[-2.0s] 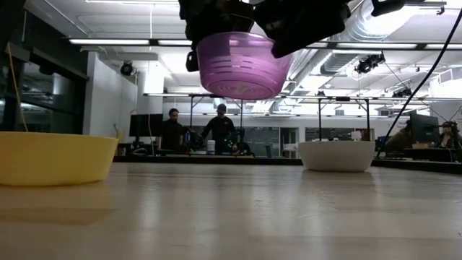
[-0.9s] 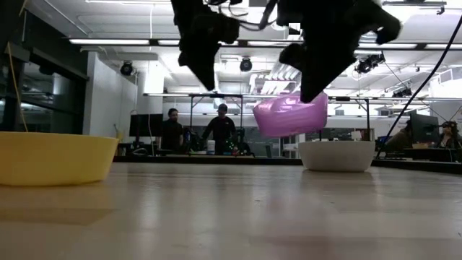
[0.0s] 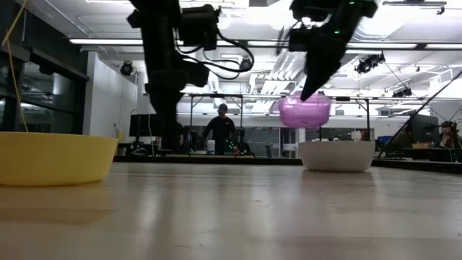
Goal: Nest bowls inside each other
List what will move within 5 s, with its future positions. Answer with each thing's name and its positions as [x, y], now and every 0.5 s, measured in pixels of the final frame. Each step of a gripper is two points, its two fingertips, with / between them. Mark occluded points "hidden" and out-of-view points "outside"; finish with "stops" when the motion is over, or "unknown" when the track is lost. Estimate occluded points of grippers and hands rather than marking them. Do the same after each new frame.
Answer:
purple plastic bowl: [305, 111] [322, 124] [330, 135] [336, 143] [333, 144] [335, 150] [336, 154] [336, 154] hidden hidden hidden
robot's left gripper: [171, 134]/[171, 134] [182, 125]/[182, 125] [181, 124]/[182, 124] [181, 124]/[181, 124] [180, 124]/[181, 124] [180, 124]/[181, 124] [180, 124]/[181, 124] [179, 123]/[179, 122] [172, 94]/[173, 93] [140, 84]/[141, 82] [89, 116]/[91, 116]
robot's right gripper: [302, 100]/[302, 100] [319, 114]/[319, 114] [326, 124]/[326, 124] [332, 136]/[332, 136] [328, 134]/[328, 134] [330, 135]/[331, 136] [330, 133]/[331, 135] [321, 112]/[321, 116] [335, 70]/[332, 80] [354, 49]/[346, 61] [363, 47]/[353, 58]

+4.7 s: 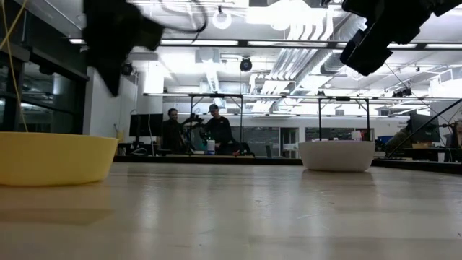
robot's left gripper: [115, 96]/[115, 95] [82, 115]/[84, 114] [58, 113]/[59, 113] [57, 115]/[59, 114] [53, 114]/[55, 113] [54, 114]/[55, 113] [39, 113]/[41, 110] [21, 139]/[22, 139] [38, 139]/[39, 138] [59, 144]/[61, 143] [48, 145]/[50, 144]
robot's right gripper: [360, 49]/[351, 60] [362, 46]/[353, 58] [367, 44]/[357, 55] [366, 43]/[356, 55] [367, 42]/[357, 55] [370, 40]/[360, 53] [373, 38]/[362, 52] [376, 33]/[364, 47] [373, 29]/[362, 44] stops

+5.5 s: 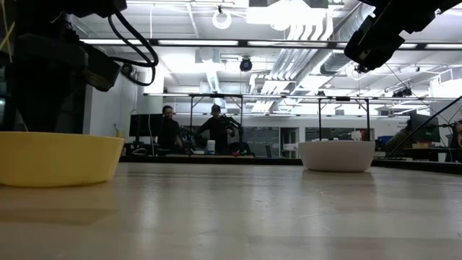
yellow bowl: [53, 159] [48, 159] [42, 159] [82, 141] [134, 121] [176, 109] [218, 96] [223, 86] [219, 76] [212, 71] [207, 67]
robot's left gripper: [44, 145]/[45, 144] [45, 144]/[45, 144] [44, 144]/[44, 144] [81, 128]/[81, 128] [132, 110]/[132, 110] [182, 110]/[182, 110] [205, 98]/[205, 98] [208, 84]/[208, 84] [201, 84]/[201, 84] [195, 83]/[195, 83] [196, 78]/[196, 78]
robot's right gripper: [374, 29]/[363, 43] [374, 29]/[363, 43] [374, 29]/[363, 43] [364, 14]/[351, 28] [360, 22]/[345, 35] [313, 17]/[298, 28] [297, 35]/[284, 42] [286, 37]/[274, 43] [295, 38]/[282, 44] [289, 48]/[276, 51] [291, 50]/[280, 51]

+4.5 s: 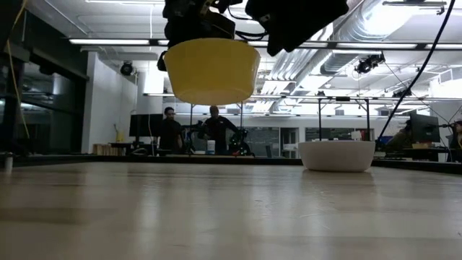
yellow bowl: [212, 71] [207, 67] [205, 64] [207, 65] [204, 61] [197, 51] [190, 41] [187, 36] [185, 34] [181, 32] [188, 56]
robot's left gripper: [195, 83]/[195, 83] [196, 78]/[196, 78] [191, 80]/[191, 80] [193, 80]/[193, 80] [197, 75]/[197, 75] [193, 62]/[193, 62] [193, 62]/[193, 62] [188, 64]/[188, 64] [189, 63]/[189, 63] [185, 61]/[185, 61] [185, 68]/[185, 68]
robot's right gripper: [289, 48]/[276, 51] [291, 50]/[280, 51] [316, 42]/[296, 44] [281, 11]/[263, 12] outside outside outside outside outside outside/[247, 1] [271, 8]/[254, 16]

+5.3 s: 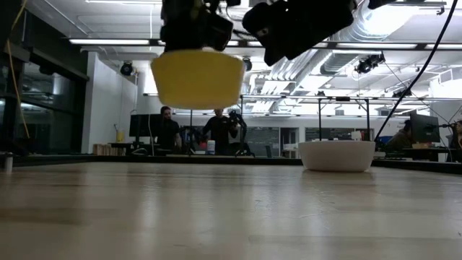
yellow bowl: [198, 79] [217, 83] [216, 83] [216, 82] [216, 82] [211, 78] [203, 66] [208, 58] [206, 49] [204, 40] [203, 33]
robot's left gripper: [188, 87]/[188, 87] [195, 91]/[195, 91] [198, 94]/[198, 94] [200, 93]/[200, 93] [198, 95]/[198, 95] [195, 94]/[195, 94] [195, 87]/[195, 87] [200, 83]/[200, 83] [200, 81]/[200, 81] [205, 68]/[205, 68] [210, 62]/[210, 62]
robot's right gripper: [287, 54]/[271, 60] [268, 61]/[255, 61] [279, 63]/[265, 61] [282, 65]/[267, 61] [280, 65]/[265, 61] [274, 48]/[259, 44] [277, 48]/[262, 45] [265, 36]/[251, 35] [273, 26]/[257, 29] outside/[256, 5] outside

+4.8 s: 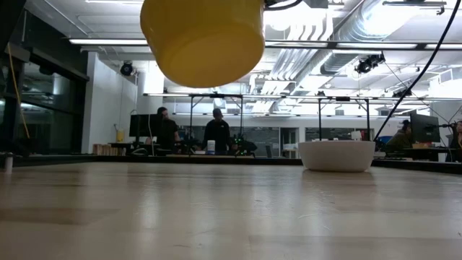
yellow bowl: [203, 34] [203, 31] [204, 24] [208, 24] [213, 30] [219, 36] [232, 40] [241, 90] [262, 117] [280, 123] [311, 102]
robot's left gripper: [210, 64]/[210, 64] [209, 63]/[209, 63] [202, 52]/[202, 52] [203, 48]/[203, 48] [205, 50]/[205, 49] [213, 71]/[210, 60] [215, 66]/[211, 54] [221, 62]/[217, 51] [204, 85]/[200, 79] [194, 88]/[190, 82] [183, 102]/[179, 98]
robot's right gripper: outside [278, 7]/[257, 11] [280, 17]/[260, 19] [278, 16]/[262, 17] [269, 15]/[269, 15] [273, 20]/[273, 20] [281, 29]/[281, 29] [294, 64]/[294, 64] [297, 96]/[297, 96] [299, 111]/[299, 111] [319, 68]/[319, 68]

